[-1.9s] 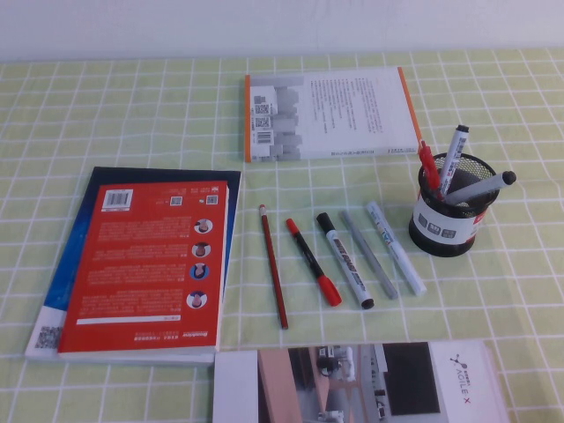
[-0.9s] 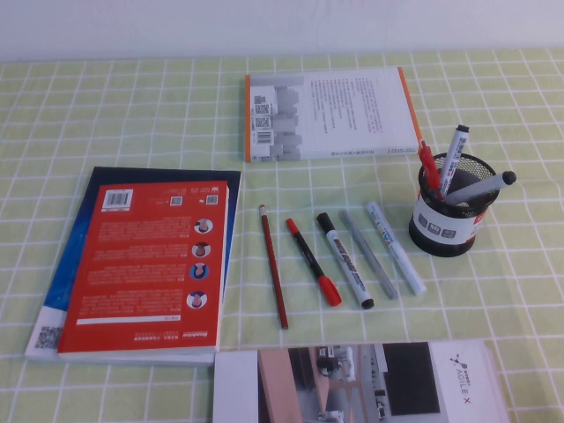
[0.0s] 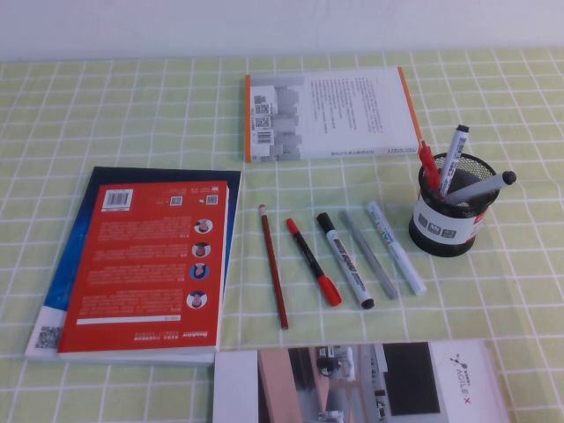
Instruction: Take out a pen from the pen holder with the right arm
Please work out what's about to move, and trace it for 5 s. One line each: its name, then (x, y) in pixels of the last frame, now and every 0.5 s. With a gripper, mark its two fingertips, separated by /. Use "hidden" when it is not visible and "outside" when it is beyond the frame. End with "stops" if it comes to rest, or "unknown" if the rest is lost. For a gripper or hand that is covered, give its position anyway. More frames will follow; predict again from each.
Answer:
black robot gripper: outside outside outside outside (519, 168)/(560, 164) (491, 177)/(546, 175) (485, 165)/(534, 170) (480, 158)/(527, 166) (480, 156)/(520, 167) (482, 157)/(511, 166) (482, 157)/(503, 163)

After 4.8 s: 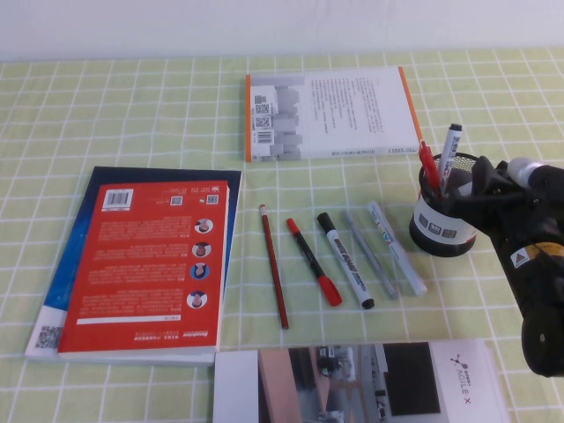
white marker with black cap: (465, 189) (465, 189) (472, 162) (473, 157) (432, 205) (408, 252) (395, 263) (392, 258) (392, 251) (382, 254) (379, 257)
white marker with black print: (444, 176) (446, 176) (438, 176) (444, 174) hidden (468, 187) (468, 187) (467, 184) (463, 179) stops
slim gray pen: (370, 255) (370, 255) (370, 255) (370, 255) (370, 255) (370, 255) (370, 255) (370, 255) (371, 255) (374, 255) (356, 258)
black robot gripper: (482, 158)/(504, 164) (483, 156)/(502, 161) (489, 122)/(510, 125) (483, 109)/(506, 106) (424, 137)/(447, 127) (374, 180)/(396, 188) (347, 195)/(370, 214) (338, 197)/(364, 214) (336, 194)/(361, 209) (334, 194)/(358, 211) (338, 181)/(360, 199)

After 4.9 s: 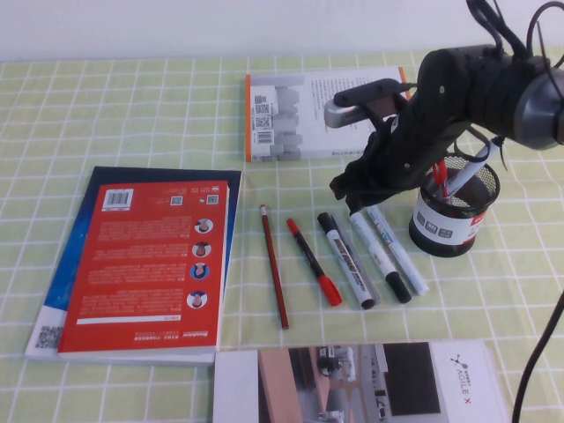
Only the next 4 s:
black robot gripper: (335, 188)/(356, 206) (351, 154)/(375, 169) (486, 224)/(499, 256) outside outside outside outside outside outside

